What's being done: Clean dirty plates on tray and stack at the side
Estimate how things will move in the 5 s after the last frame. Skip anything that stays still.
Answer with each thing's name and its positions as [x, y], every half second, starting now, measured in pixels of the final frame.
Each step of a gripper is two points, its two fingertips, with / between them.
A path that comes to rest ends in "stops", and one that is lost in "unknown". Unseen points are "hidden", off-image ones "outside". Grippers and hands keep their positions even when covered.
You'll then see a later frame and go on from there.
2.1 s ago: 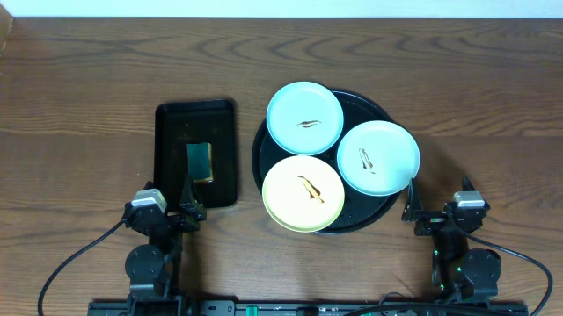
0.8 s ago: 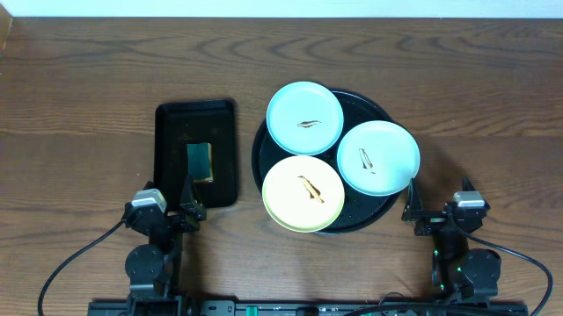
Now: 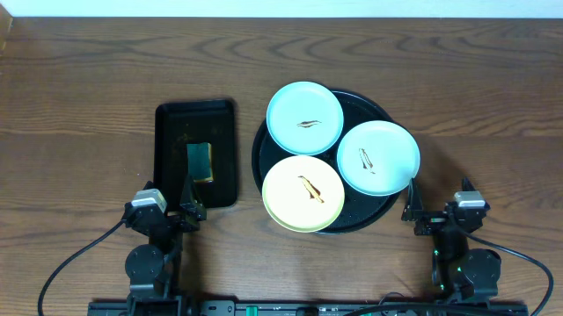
green and yellow sponge: [200, 162] [200, 162] [200, 162] [200, 162] [200, 162] [200, 162] [200, 162] [200, 162] [202, 156] [205, 142] [200, 152]
robot's left gripper: [154, 183]/[190, 177] [158, 191]/[192, 183] [152, 179]/[189, 167] [149, 156]/[187, 145] [167, 156]/[200, 147] [185, 168]/[209, 162] [193, 166]/[212, 162] [199, 164]/[202, 164] [199, 164]/[201, 164] [201, 141]/[202, 140] [205, 158]/[206, 157]
robot's right gripper: [413, 180]/[461, 179] [411, 185]/[456, 188] [410, 166]/[457, 170] [406, 155]/[452, 158] stops

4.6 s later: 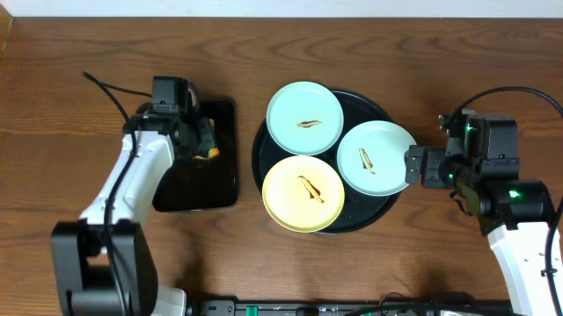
green and yellow sponge: [206, 140] [199, 154] [195, 158] [192, 160] [189, 168] [186, 164] [185, 162] [184, 161] [184, 160] [199, 155] [266, 137]
robot's left gripper: [205, 142]/[206, 142] [201, 159]/[203, 158] [194, 162]/[196, 161] [186, 158]/[187, 157] [188, 170]/[189, 170] [180, 161]/[182, 160] [180, 160]/[181, 160] [180, 160]/[181, 160] [180, 160]/[181, 160] [189, 154]/[191, 154] [264, 126]/[266, 127]
robot's right gripper: [406, 156]/[453, 158] [406, 156]/[454, 159] [407, 157]/[454, 159] [409, 156]/[457, 159] [409, 156]/[457, 159] [420, 153]/[468, 162] [418, 150]/[459, 159] [407, 157]/[430, 162] [411, 163]/[416, 164] stops

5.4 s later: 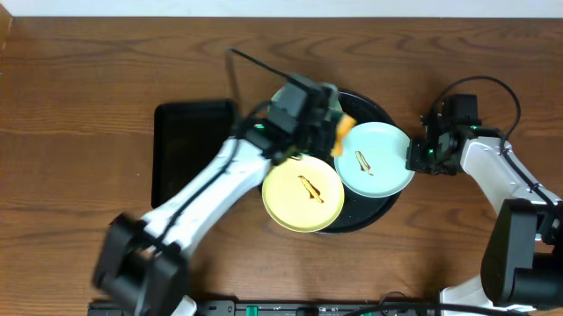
green and yellow sponge: [341, 135] [367, 154] [373, 154] [368, 149] [352, 138] [316, 130] [253, 129] [189, 128] stops
light blue plate: [375, 160] [375, 160] [375, 160] [375, 160] [374, 160] [373, 161] [371, 161] [369, 161] [386, 139] [375, 138] [384, 135]
robot's left gripper: [337, 139]/[338, 139] [363, 153]/[364, 154] [382, 174]/[383, 175] [363, 153]/[365, 154] [346, 145]/[348, 146] [301, 132]/[302, 132] [201, 122]/[203, 122] [185, 126]/[187, 125] stops
robot's right gripper: [413, 162]/[413, 162] [413, 162]/[413, 162] [413, 162]/[413, 162] [412, 164]/[412, 164] [412, 164]/[412, 164] [411, 159]/[419, 161] [409, 162]/[417, 163] [408, 162]/[408, 162] [427, 131]/[427, 131] [406, 124]/[406, 124] [399, 120]/[399, 120]

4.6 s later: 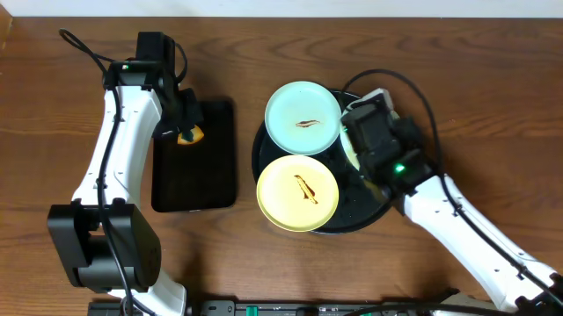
green and yellow sponge: [189, 128] [189, 128] [189, 128] [189, 128] [189, 128] [189, 128] [189, 128] [189, 128] [200, 126] [263, 139] [316, 160]
light blue plate: [373, 138] [387, 135] [400, 132] [463, 145] [476, 152] [472, 148] stops
light blue plate: [304, 118] [304, 118] [304, 118] [304, 118] [304, 118] [304, 118] [304, 118] [304, 118] [304, 118] [306, 110] [307, 105]
yellow plate: [297, 193] [297, 193] [297, 193] [297, 193] [297, 193] [297, 193] [299, 194] [300, 195] [309, 193] [326, 184] [333, 179]
robot's left gripper: [185, 126]/[187, 125] [185, 126]/[187, 125] [185, 126]/[187, 125] [185, 126]/[187, 125] [185, 126]/[187, 126] [185, 126]/[187, 126] [185, 127]/[187, 126] [185, 127]/[187, 126] [189, 126]/[191, 126] [265, 137]/[267, 137] [323, 160]/[324, 160]
robot's right gripper: [403, 124]/[403, 124] [400, 119]/[400, 119] [440, 124]/[440, 124] [514, 158]/[514, 158] [515, 166]/[515, 166] [477, 133]/[497, 145] [373, 162]/[388, 164] [337, 200]/[347, 200] [342, 200]/[342, 200] [370, 173]/[370, 173] [373, 175]/[373, 175]

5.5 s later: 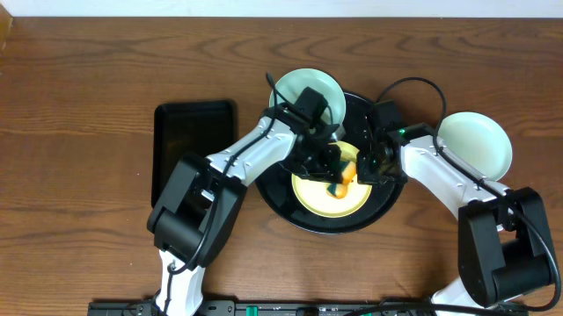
green and yellow sponge: [342, 179] [342, 183] [339, 183] [328, 169] [295, 158] [249, 147] [202, 137] [202, 139] [206, 152] [207, 159] [205, 161]
robot's left gripper: [341, 181]/[342, 181] [347, 185]/[348, 185] [337, 184]/[338, 184] [324, 171]/[325, 171] [308, 159]/[310, 158] [270, 143]/[272, 143] [195, 136]/[196, 135] [197, 145]/[198, 144] [209, 155]/[209, 154] [194, 162]/[195, 161] [217, 164]/[218, 163]
robot's right gripper: [369, 177]/[369, 177] [364, 179]/[364, 179] [365, 182]/[365, 182] [366, 184]/[366, 184] [366, 184]/[366, 184] [360, 180]/[378, 183] [365, 188]/[369, 189] stops

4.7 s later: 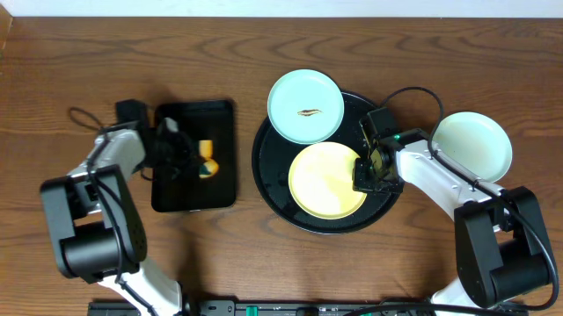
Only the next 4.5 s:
green and yellow sponge: [207, 159] [204, 162] [200, 164] [191, 165] [193, 163] [198, 155] [194, 159] [194, 162] [204, 158] [214, 154]
black rectangular tray: [194, 155] [184, 157] [179, 158] [179, 158] [179, 158] [179, 158] [175, 160] [174, 161] [179, 158] [185, 156]
robot's left gripper: [207, 162]/[208, 161] [207, 165]/[208, 164] [197, 162]/[198, 161] [183, 166]/[187, 164] [186, 166]/[189, 165] [196, 154]/[197, 153] [183, 167]/[184, 166] [204, 164]/[205, 164] [201, 166]/[202, 165] [208, 156]/[209, 155]

